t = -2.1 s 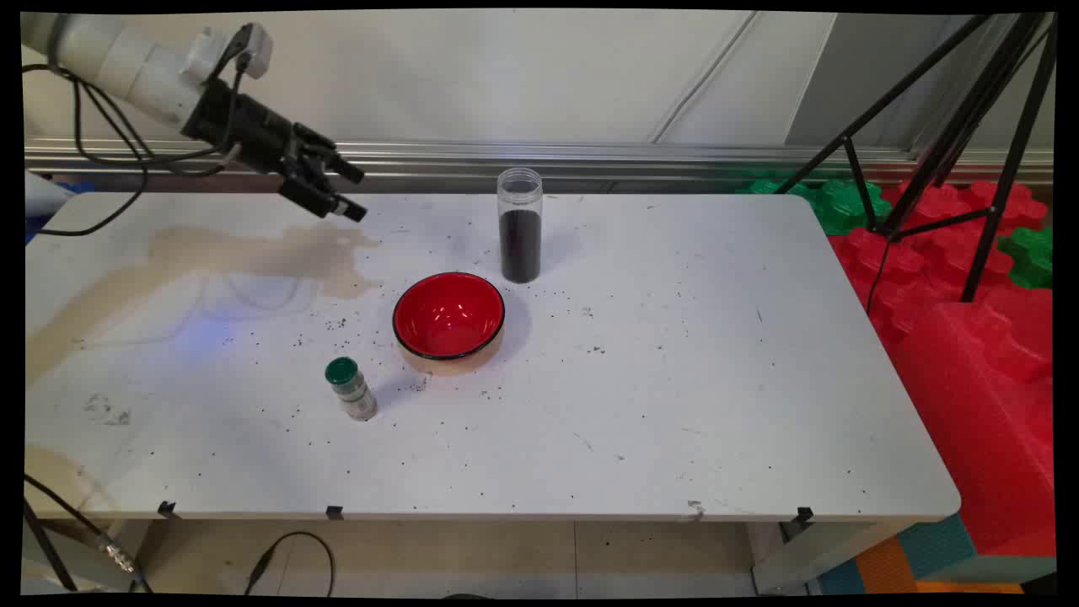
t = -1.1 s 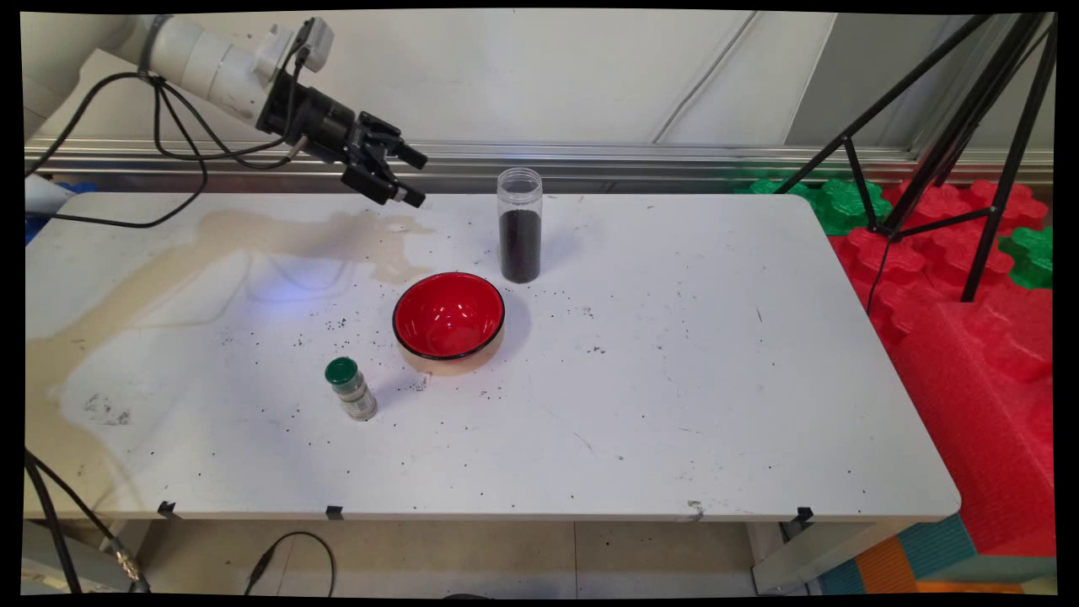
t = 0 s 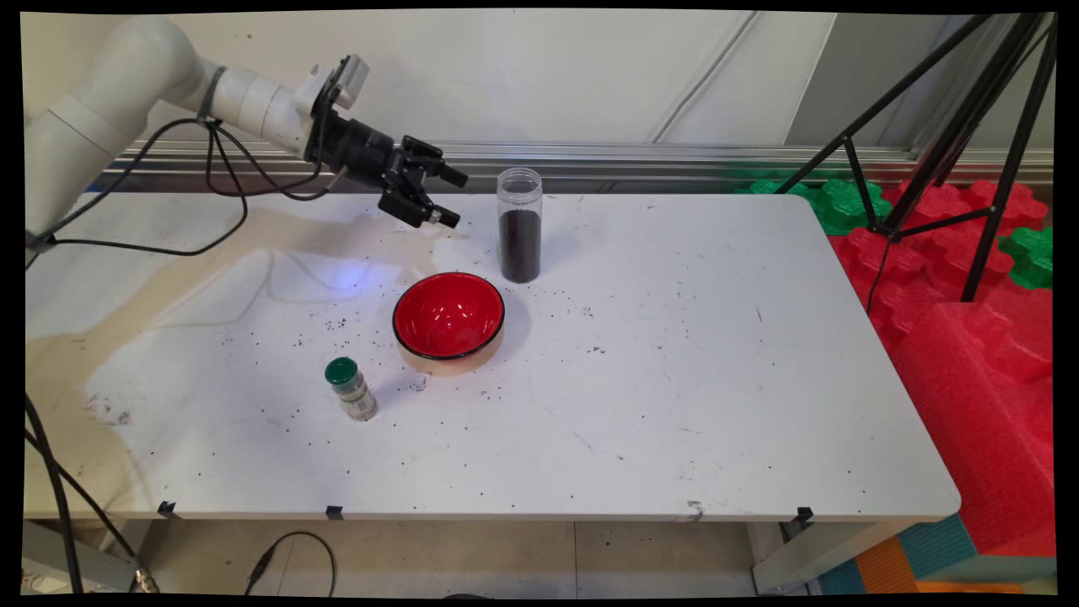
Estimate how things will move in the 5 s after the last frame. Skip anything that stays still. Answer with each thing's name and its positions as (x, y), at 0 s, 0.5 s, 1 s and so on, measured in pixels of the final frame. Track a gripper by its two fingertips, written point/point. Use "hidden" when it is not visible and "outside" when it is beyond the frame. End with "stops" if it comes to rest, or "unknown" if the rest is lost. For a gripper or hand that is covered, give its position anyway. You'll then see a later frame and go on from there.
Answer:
clear jar of dark seeds: (519, 226) (519, 226) (519, 226) (519, 226) (520, 226) (522, 228) (524, 229) (522, 222) (518, 211) (501, 202) (487, 194)
black two-finger gripper: (465, 180)/(457, 221) (479, 185)/(471, 225) (494, 192)/(486, 231) (504, 198)/(496, 238) (511, 202)/(504, 242) (517, 204)/(511, 240) (522, 206)/(518, 238) (522, 200)/(518, 231) (518, 189)/(513, 219) (501, 181)/(496, 214) (488, 174)/(482, 209)

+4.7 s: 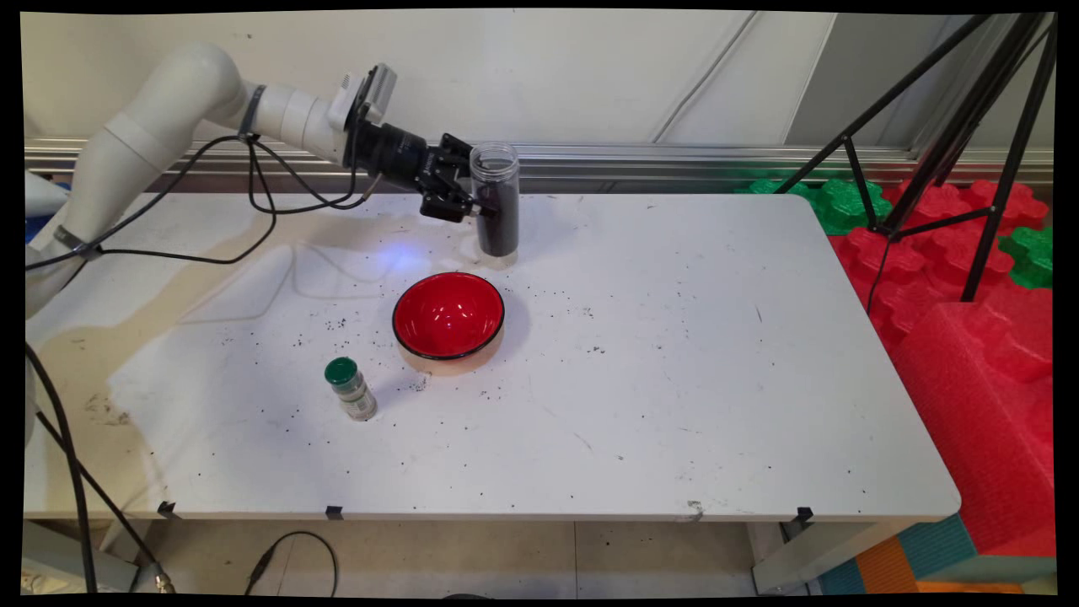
clear jar of dark seeds: (496, 199) (482, 192) (470, 188) (460, 189) (456, 196) (452, 204) (450, 213) (449, 219) (450, 217) (451, 207) (454, 199)
black two-finger gripper: (496, 179)/(491, 212) (484, 171)/(478, 207) (474, 167)/(468, 205) (467, 169)/(462, 206) (463, 177)/(459, 216) (460, 186)/(456, 227) (459, 195)/(454, 237) (459, 200)/(454, 241) (462, 202)/(457, 239) (462, 196)/(457, 229) (464, 189)/(459, 219)

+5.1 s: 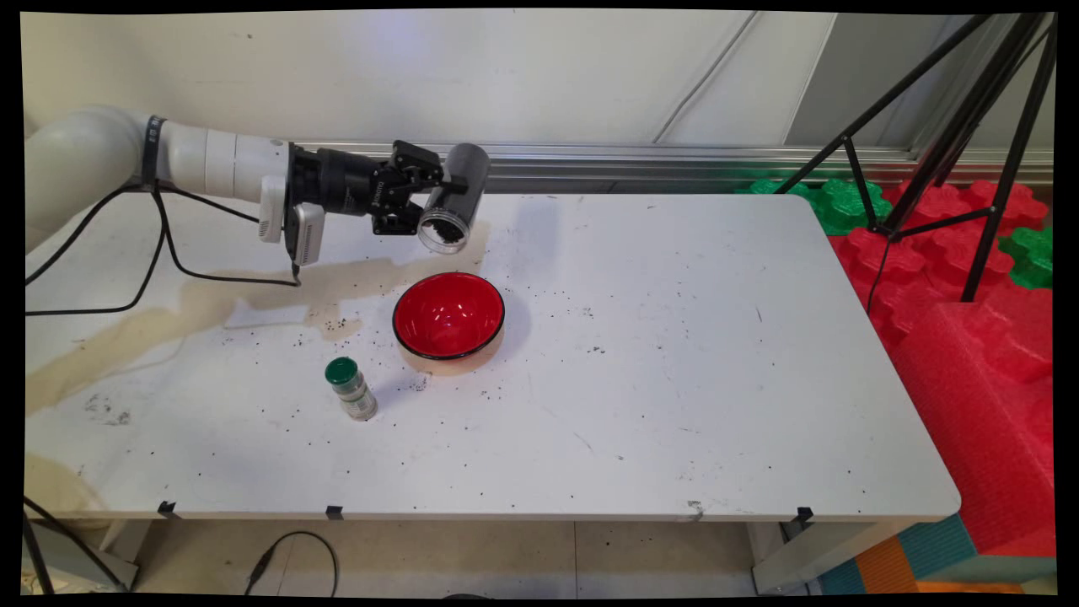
black two-finger gripper: (465, 187)/(460, 216) (469, 184)/(463, 208) (472, 182)/(467, 202) stops

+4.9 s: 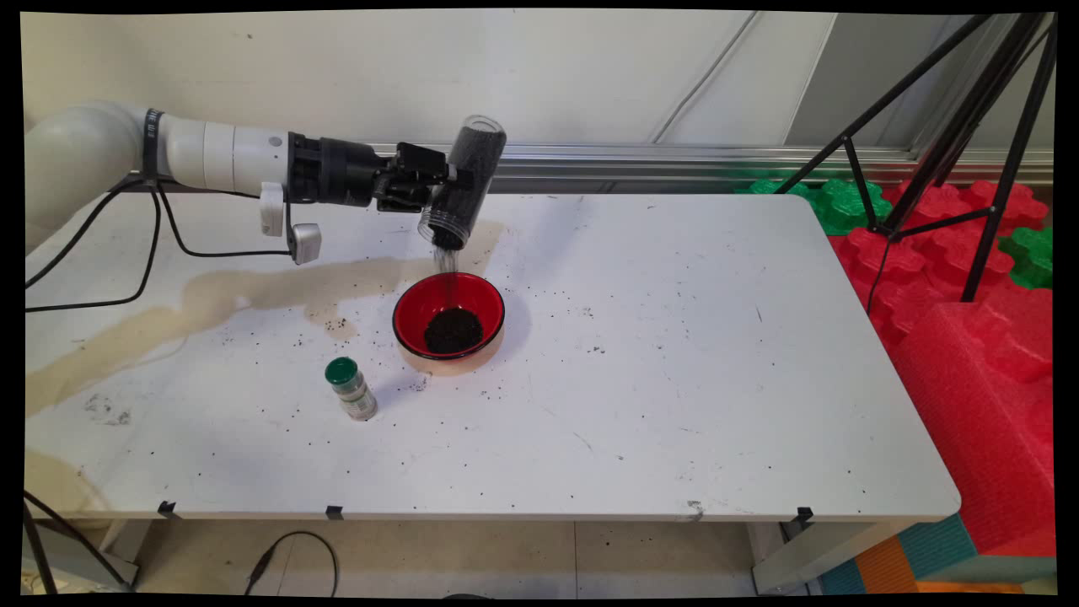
clear jar of dark seeds: (464, 182) (461, 184) (457, 182) (453, 181) (449, 175) (445, 169) (444, 156) (445, 141) (448, 136) (459, 140) (478, 154)
black two-finger gripper: (469, 180)/(465, 196) (467, 180)/(464, 200) (467, 175)/(462, 202) (463, 167)/(458, 202) (460, 156)/(454, 197) (458, 145)/(451, 191) (456, 131)/(450, 179) (454, 115)/(449, 164) (455, 112)/(450, 154) (463, 118)/(459, 153) (483, 134)/(482, 162)

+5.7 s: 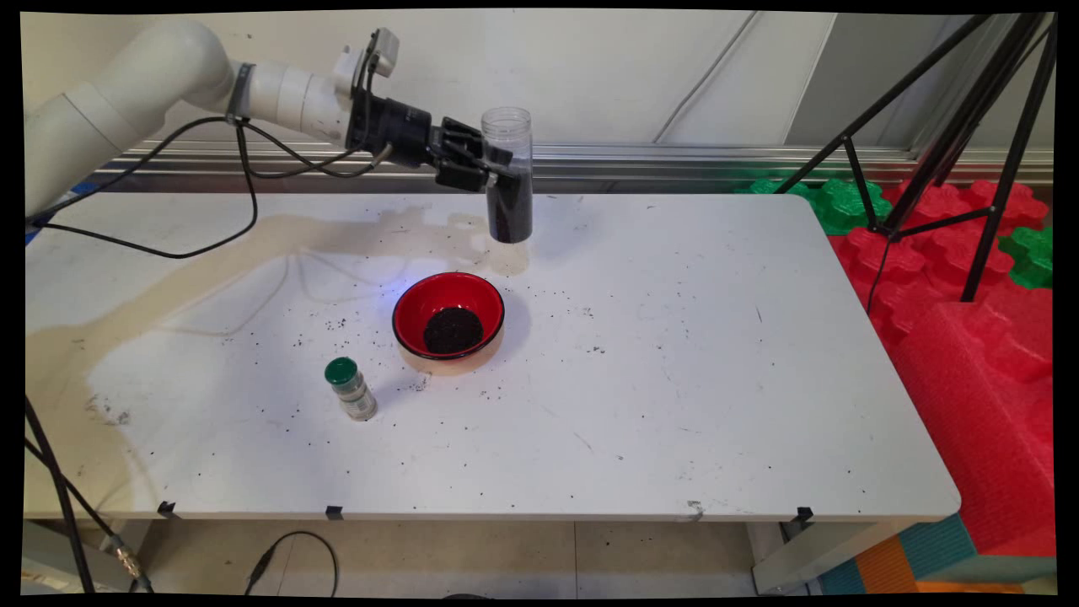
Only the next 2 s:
clear jar of dark seeds: (507, 175) (510, 192) (513, 207) (512, 216) (511, 221)
black two-finger gripper: (511, 157)/(514, 175) (513, 173)/(512, 195) (514, 188)/(510, 212) (514, 198)/(509, 221) (514, 202)/(507, 226)

